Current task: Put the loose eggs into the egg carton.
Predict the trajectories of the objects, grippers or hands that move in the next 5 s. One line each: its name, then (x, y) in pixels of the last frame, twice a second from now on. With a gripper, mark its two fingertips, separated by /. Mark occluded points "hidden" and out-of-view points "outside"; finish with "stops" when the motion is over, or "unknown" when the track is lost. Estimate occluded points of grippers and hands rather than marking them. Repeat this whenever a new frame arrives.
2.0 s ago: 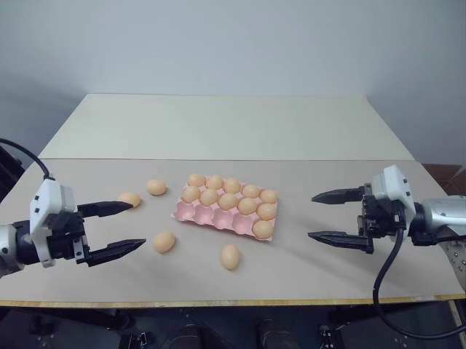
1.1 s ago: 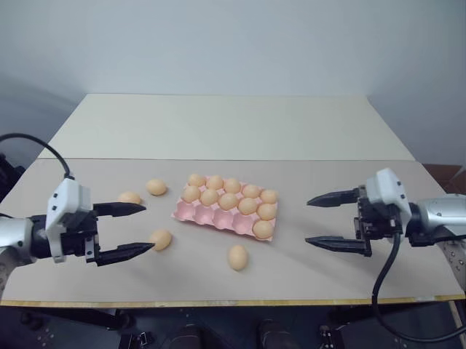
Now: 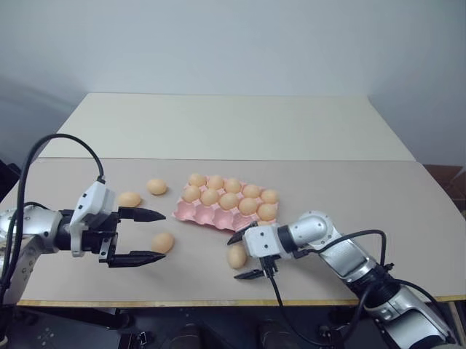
brown egg: (237, 256) (230, 236) (240, 225) (242, 223) (242, 223) (242, 223) (243, 223) (245, 224) stops
brown egg: (163, 244) (163, 244) (163, 244) (162, 244) (163, 244) (166, 243) (164, 243) (168, 241) (168, 238) (168, 234) (167, 233)
left gripper: (167, 217)/(166, 255) (162, 209)/(165, 246) (164, 196)/(169, 232) (147, 200)/(153, 235) (136, 209)/(144, 242) (161, 217)/(175, 243) (172, 226)/(182, 246) (186, 209)/(191, 229) (182, 213)/(187, 236) (178, 216)/(184, 244) (178, 214)/(186, 241)
right gripper: (226, 244)/(234, 277) (222, 225)/(224, 249) (235, 202)/(232, 235) (285, 197)/(283, 235) (312, 192)/(310, 231) (312, 191)/(309, 231) (309, 190)/(306, 231) (308, 190)/(303, 230) stops

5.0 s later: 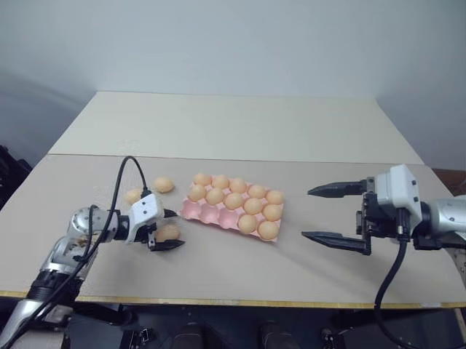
brown egg: (167, 233) (162, 232) (164, 231) (164, 230) (194, 202) (223, 207) (225, 217) stops
left gripper: (178, 214)/(186, 241) (175, 222)/(177, 241) (170, 222)/(173, 241) (169, 220)/(174, 238) (199, 191)/(205, 211) (226, 198)/(232, 216) (211, 191)/(217, 221) (143, 191)/(150, 224) (120, 196)/(135, 224) (122, 179)/(144, 195) (135, 190)/(153, 202)
right gripper: (307, 193)/(301, 233) (307, 191)/(300, 232) (306, 190)/(299, 230) (306, 190)/(299, 229) (305, 189)/(297, 229) (305, 189)/(296, 229) (306, 190)/(297, 229) (310, 188)/(301, 224) stops

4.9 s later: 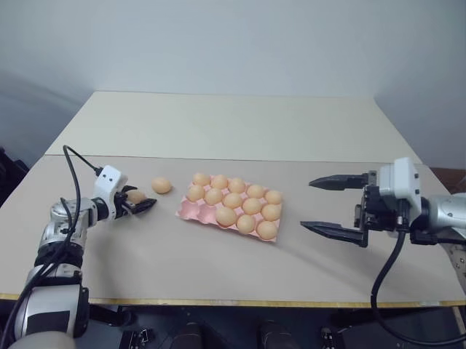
brown egg: (135, 198) (111, 209) (143, 210) (175, 211) (201, 212) (203, 212) stops
brown egg: (161, 185) (156, 187) (156, 187) (156, 187) (156, 187) (158, 186) (163, 186) (163, 184) (166, 188) (179, 199) (190, 208)
left gripper: (138, 188)/(157, 200) (123, 201)/(134, 211) (139, 191)/(149, 207) (155, 181)/(165, 204) (153, 176)/(163, 205) (120, 190)/(135, 220) (145, 169)/(165, 187) (160, 171)/(179, 182) (172, 178)/(186, 187) (188, 182)/(200, 200) (201, 186)/(212, 209)

